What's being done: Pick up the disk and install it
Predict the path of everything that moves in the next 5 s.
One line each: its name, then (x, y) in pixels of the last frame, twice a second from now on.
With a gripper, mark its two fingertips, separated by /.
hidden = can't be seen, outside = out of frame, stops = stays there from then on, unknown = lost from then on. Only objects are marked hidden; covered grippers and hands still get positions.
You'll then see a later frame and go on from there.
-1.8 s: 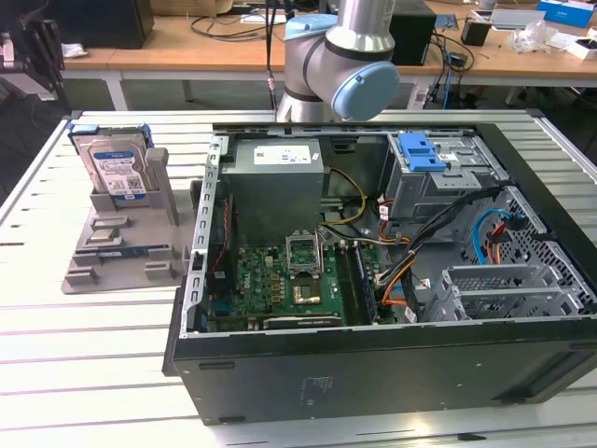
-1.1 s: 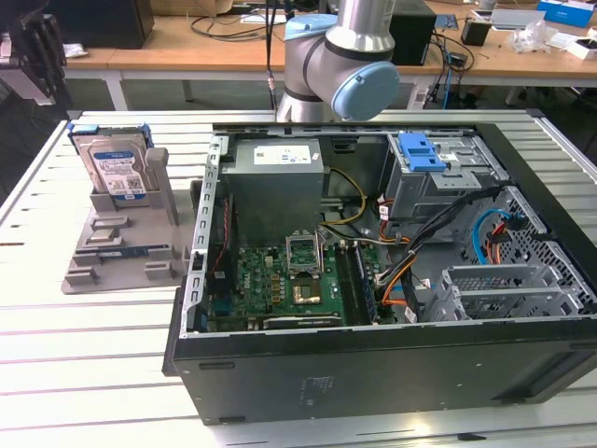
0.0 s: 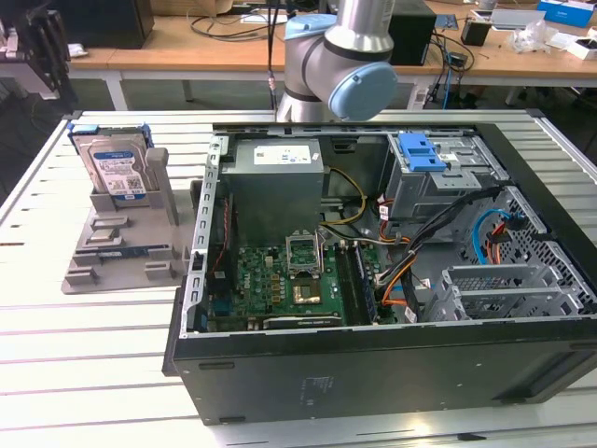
gripper: (70, 103)/(66, 114) (72, 99)/(68, 110) (73, 98)/(69, 108) (76, 94)/(71, 105) (79, 96)/(75, 106) (82, 100)/(78, 110) (83, 102)/(80, 112) (84, 104)/(81, 114) (85, 105)/(82, 116) (86, 107)/(83, 117) (88, 110)/(84, 120)

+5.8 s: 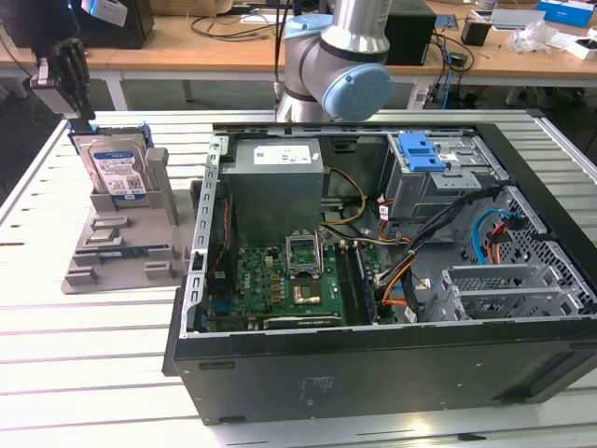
gripper: (87, 119)/(83, 130) (91, 124)/(87, 135) (93, 127)/(89, 138) (93, 127)/(89, 138) (94, 126)/(88, 142) (97, 133)/(91, 149) (99, 139)/(94, 155) (102, 143)/(96, 159) (105, 145)/(100, 161) stops

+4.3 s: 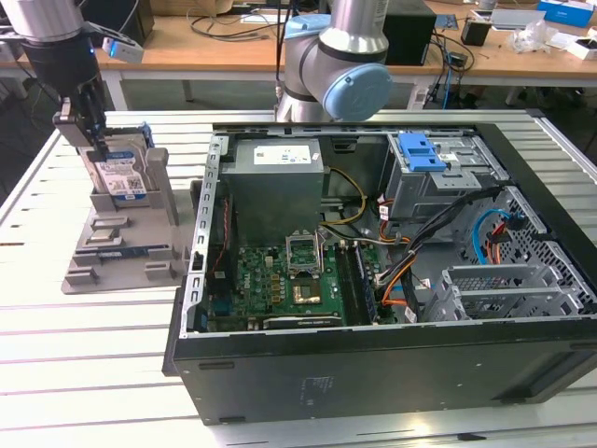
hard disk in blue caddy: (118, 166) (119, 166) (119, 166) (119, 166) (119, 165) (118, 161) (117, 157) (116, 152) (114, 143) (111, 135) (109, 126)
gripper: (105, 145)/(100, 162) (105, 149)/(101, 159) (105, 149)/(102, 159) (105, 149)/(102, 159) (106, 149)/(102, 159) (106, 148)/(102, 159) (102, 139)/(99, 150) (99, 131)/(96, 142) (96, 124)/(93, 135) (93, 116)/(89, 127) (88, 102)/(84, 112)

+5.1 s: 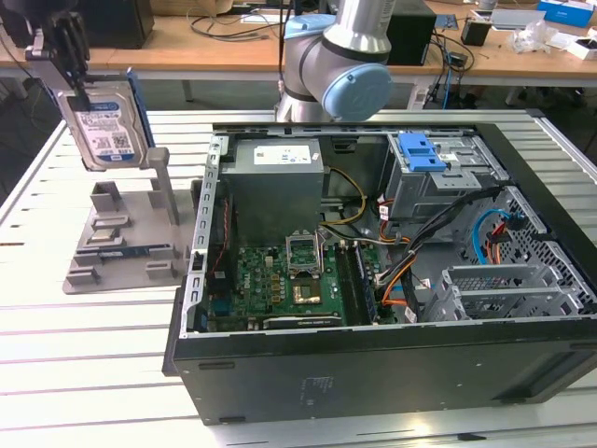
hard disk in blue caddy: (107, 122) (104, 114) (100, 104) (96, 94) (90, 81) (86, 70) (81, 58) (76, 44) (72, 34) (70, 26) (67, 19)
gripper: (87, 101)/(83, 111) (84, 92)/(79, 102) (79, 80)/(74, 90) (75, 68)/(70, 78) (70, 56)/(64, 65) (65, 45)/(60, 54) (57, 24)/(51, 33) (51, 9)/(45, 18) outside/(37, 1) outside outside

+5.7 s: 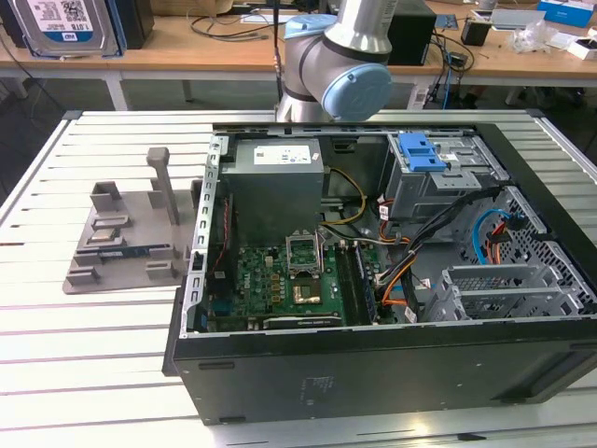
hard disk in blue caddy: (64, 9) (62, 5) (61, 4) (59, 2) (57, 1) (56, 0) (56, 0) hidden hidden hidden hidden

